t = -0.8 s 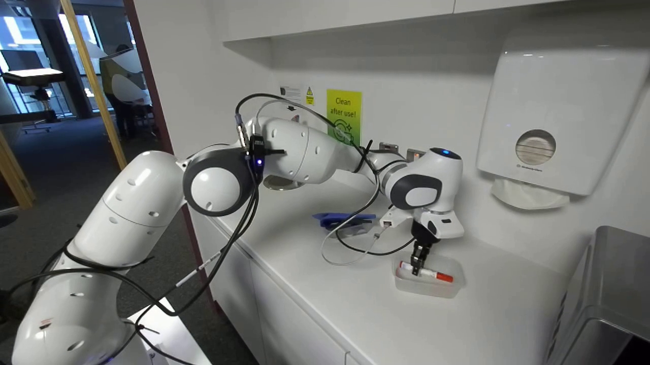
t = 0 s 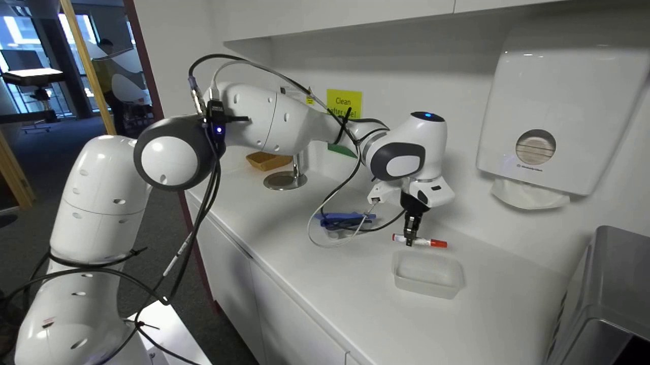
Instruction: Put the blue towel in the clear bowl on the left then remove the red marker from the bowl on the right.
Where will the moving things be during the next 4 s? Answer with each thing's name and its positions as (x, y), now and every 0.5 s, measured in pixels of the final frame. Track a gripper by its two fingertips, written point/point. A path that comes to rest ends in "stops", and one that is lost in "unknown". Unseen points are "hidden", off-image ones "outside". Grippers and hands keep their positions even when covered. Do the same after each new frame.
red marker: (419, 240) (397, 246) (375, 258) (363, 267) (357, 271) (352, 274) (347, 277) stops
gripper: (410, 246)/(411, 241) (390, 252)/(389, 247) (369, 267)/(365, 262) (361, 276)/(357, 272) (351, 279)/(346, 275) (346, 280)/(341, 276) (350, 285)/(336, 272) (354, 275)/(341, 256) (346, 249)/(343, 228)

